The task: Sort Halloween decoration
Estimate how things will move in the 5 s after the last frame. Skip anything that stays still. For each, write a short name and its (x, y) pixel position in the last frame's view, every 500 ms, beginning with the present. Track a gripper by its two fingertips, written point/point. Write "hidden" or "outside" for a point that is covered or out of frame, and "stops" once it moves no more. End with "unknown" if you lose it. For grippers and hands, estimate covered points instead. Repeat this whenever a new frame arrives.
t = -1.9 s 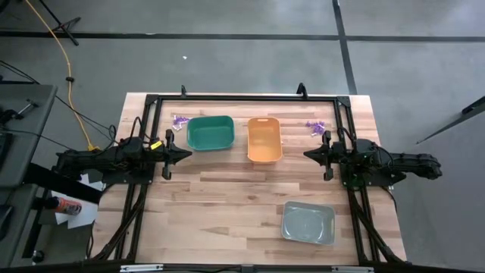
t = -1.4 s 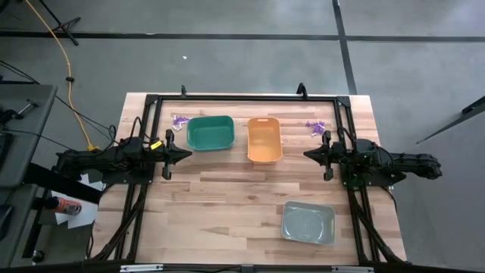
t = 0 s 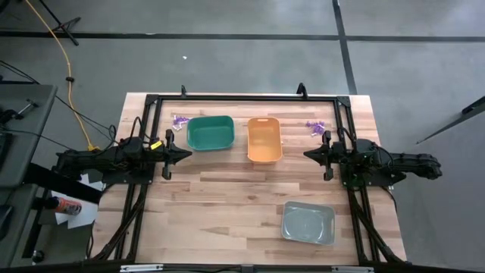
robot's right gripper: (304, 154)/(304, 154) (304, 154)/(304, 154) (304, 154)/(304, 154) (304, 154)/(304, 154) (304, 154)/(304, 154) (304, 154)/(304, 154) (304, 154)/(304, 154) (304, 154)/(304, 154) (304, 154)/(304, 154) (356, 106)/(356, 106) (306, 114)/(306, 114)

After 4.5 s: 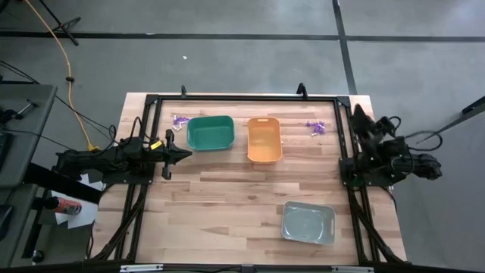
robot's right gripper: (354, 104)/(354, 104) (304, 115)/(304, 115) (303, 131)/(306, 133) (313, 131)/(316, 134) (312, 134)/(315, 137) (313, 137)/(313, 137) (306, 130)/(306, 130) (279, 111)/(279, 111) (274, 113)/(274, 113) (270, 117)/(270, 116) (264, 128)/(264, 128)

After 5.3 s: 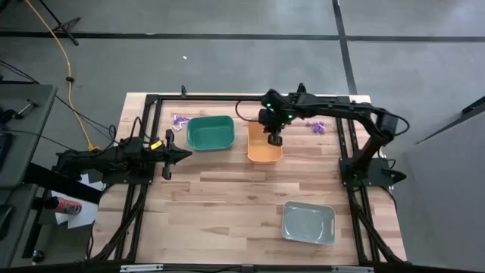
robot's left gripper: (192, 154)/(192, 154) (192, 154)/(192, 154) (192, 154)/(192, 154) (192, 154)/(192, 154) (192, 154)/(192, 154) (192, 154)/(192, 154) (192, 154)/(192, 154) (191, 152)/(191, 152) (178, 120)/(178, 120) (179, 94)/(180, 95) (163, 117)/(169, 118)
robot's right gripper: (265, 131)/(265, 131) (265, 133)/(265, 132) (258, 130)/(258, 130) (255, 132)/(255, 132) (254, 133)/(254, 133) (256, 132)/(255, 125) (277, 129)/(277, 122) (299, 139)/(302, 134) (297, 131)/(301, 128) (296, 126)/(300, 122) (296, 123)/(300, 119)

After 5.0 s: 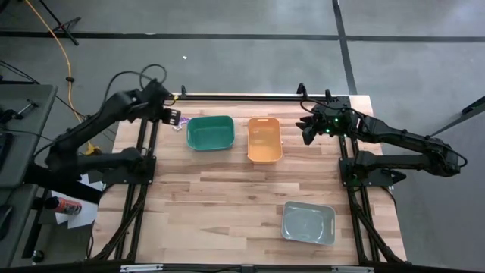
small white toy bone: (175, 127) (175, 127) (175, 127) hidden hidden hidden hidden hidden (206, 100) (219, 117) (228, 114)
robot's left gripper: (163, 117)/(169, 118) (165, 118)/(171, 118) (170, 129)/(175, 126) (170, 131)/(175, 127) (170, 133)/(173, 131) (170, 132)/(171, 132) (173, 126)/(173, 126) (184, 97)/(184, 97) (209, 105)/(209, 105) (219, 119)/(219, 119) (240, 114)/(240, 114)
robot's right gripper: (296, 123)/(300, 119) (296, 123)/(300, 119) (296, 123)/(300, 120) (296, 123)/(300, 120) (297, 122)/(301, 118) (297, 122)/(301, 118) (297, 122)/(301, 119) (294, 116)/(298, 112) (289, 112)/(289, 107) stops

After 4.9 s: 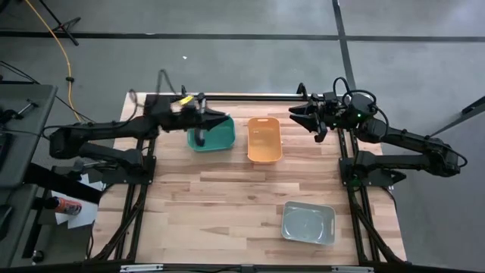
small white toy bone: (228, 114) hidden hidden hidden (267, 146) stops
robot's left gripper: (230, 116)/(230, 116) (268, 128)/(268, 128) (266, 142)/(266, 143) (265, 141)/(265, 143) (253, 114)/(255, 121) (216, 94)/(218, 100) (210, 97)/(213, 101) stops
robot's right gripper: (290, 115)/(289, 110) (291, 115)/(290, 109) (291, 108)/(291, 103) (290, 108)/(291, 103) (290, 106)/(291, 101) (288, 123)/(291, 118) (287, 142)/(289, 137) (280, 144)/(282, 138) (278, 145)/(280, 140) (280, 144)/(280, 143) (291, 143)/(291, 143)

